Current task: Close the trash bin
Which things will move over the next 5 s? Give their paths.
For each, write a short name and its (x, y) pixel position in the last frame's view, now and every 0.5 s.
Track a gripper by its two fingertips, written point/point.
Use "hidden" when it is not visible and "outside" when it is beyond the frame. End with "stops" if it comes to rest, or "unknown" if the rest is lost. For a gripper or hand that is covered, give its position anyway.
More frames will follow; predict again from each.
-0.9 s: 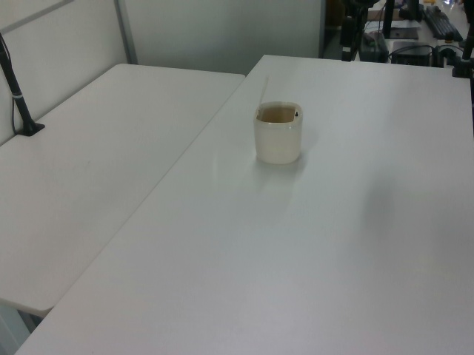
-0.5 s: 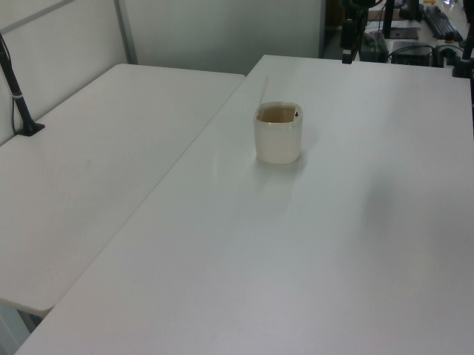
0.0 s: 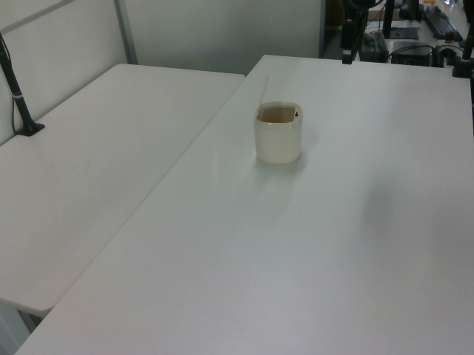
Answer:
cream trash bin lid: (263, 96) (263, 96) (263, 96) (263, 96) (263, 96) (263, 96) (273, 104) (276, 109) (278, 112) stops
gripper: (357, 49)/(347, 63) (353, 59)/(350, 65) (333, 61)/(333, 61) (286, 55)/(285, 55) (260, 61)/(260, 61) (261, 76)/(261, 76) (281, 93)/(281, 93) (284, 104)/(284, 104) (285, 113)/(285, 113) (294, 104)/(294, 104) (322, 70)/(321, 70)

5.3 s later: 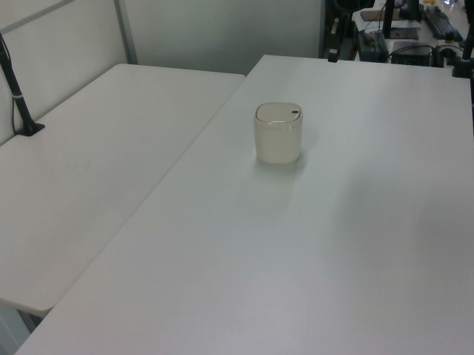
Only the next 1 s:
gripper: (334, 60)/(333, 62) (343, 59)/(339, 67) (353, 54)/(344, 69)

